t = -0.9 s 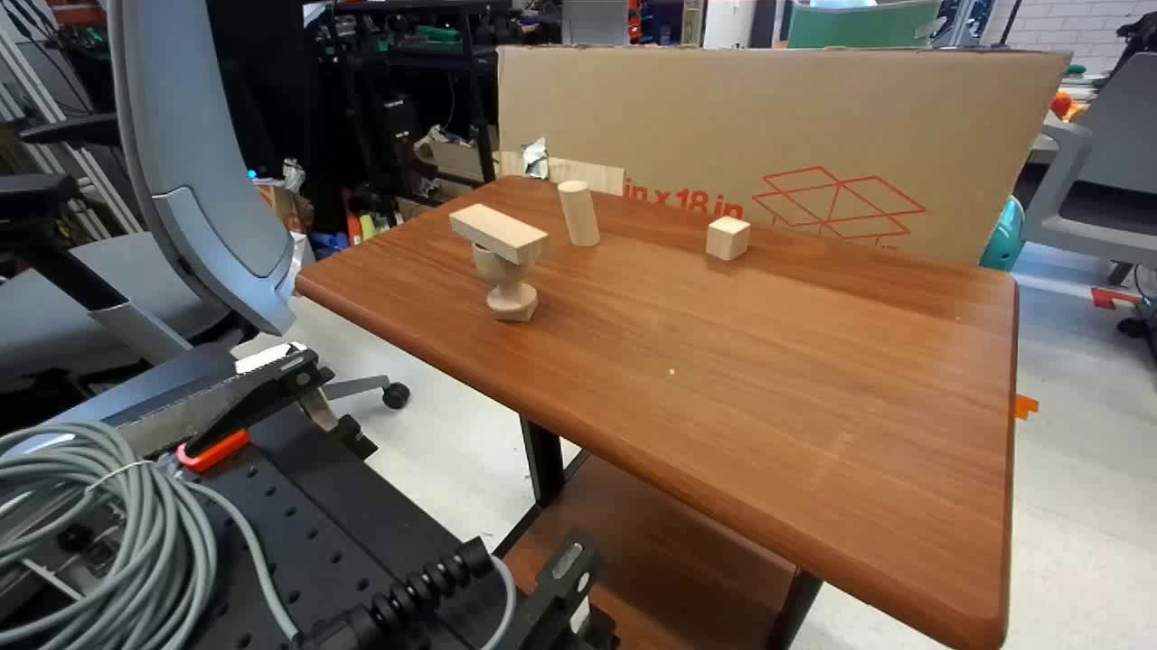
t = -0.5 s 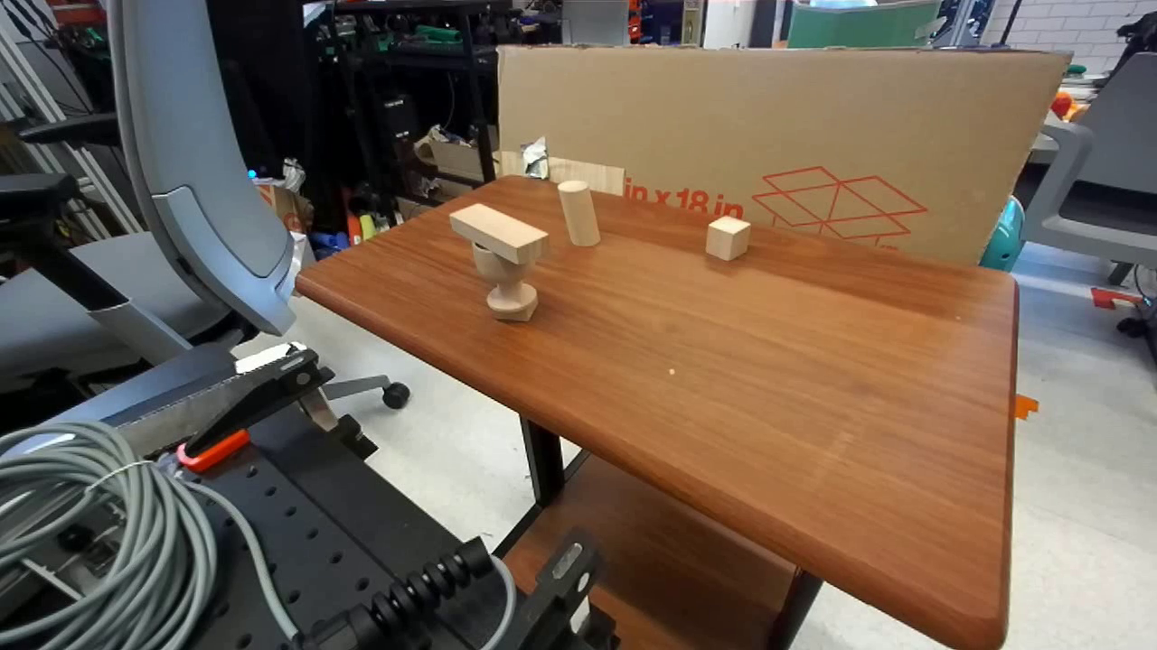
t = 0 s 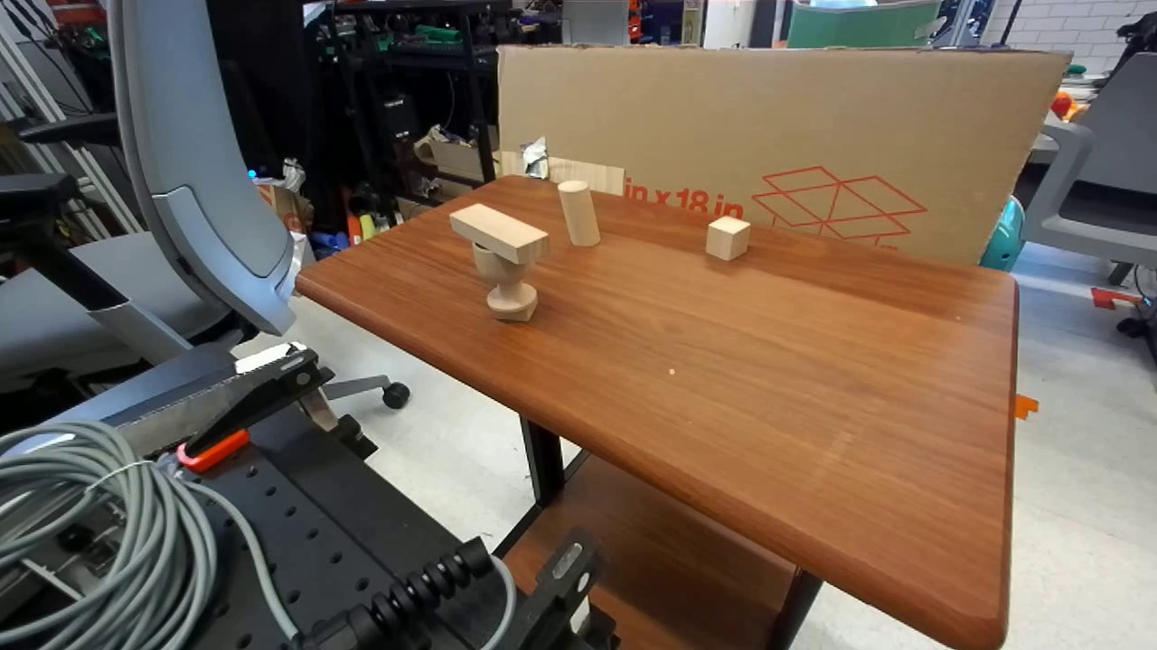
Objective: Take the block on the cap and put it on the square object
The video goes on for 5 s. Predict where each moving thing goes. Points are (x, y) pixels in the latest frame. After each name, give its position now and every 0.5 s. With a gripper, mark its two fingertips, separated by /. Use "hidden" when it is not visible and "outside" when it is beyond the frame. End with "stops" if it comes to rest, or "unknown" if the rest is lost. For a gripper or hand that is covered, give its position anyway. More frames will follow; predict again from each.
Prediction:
long rectangular wooden block: (499, 233) (499, 233) (499, 233) (499, 233) (499, 233) (499, 233) (499, 233) (499, 233) (502, 232) (506, 231) (521, 207)
gripper: outside outside outside/(275, 9) (531, 117)/(382, 145) (561, 148)/(427, 176) (544, 179)/(421, 208) (548, 203)/(437, 234) (554, 213)/(451, 243) (538, 240)/(484, 259) (537, 242)/(503, 255) (548, 223)/(514, 236)

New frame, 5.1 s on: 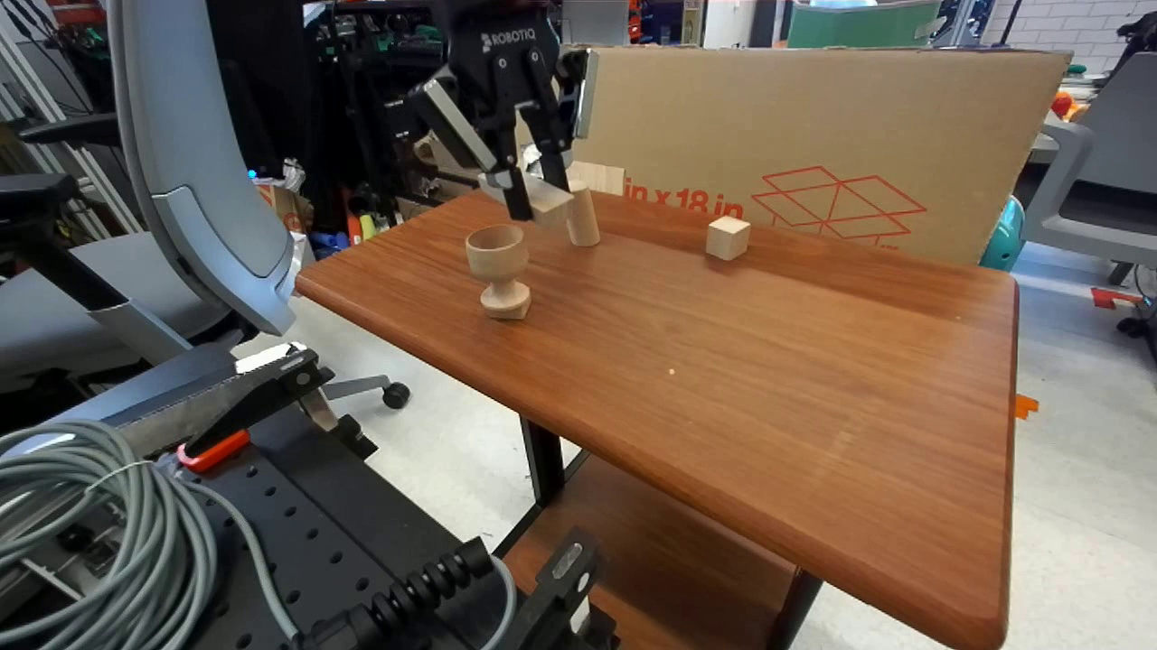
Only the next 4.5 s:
long rectangular wooden block: (528, 195) (604, 139) (711, 135) (741, 172) (772, 209) (752, 209) (732, 218) stops
gripper: (559, 204)/(526, 218) (636, 144)/(602, 159) (742, 144)/(707, 159) (789, 189)/(757, 204) (801, 215)/(773, 229) (779, 213)/(754, 226) (760, 227)/(736, 238) (770, 213)/(720, 236) (756, 119)/(669, 141) outside

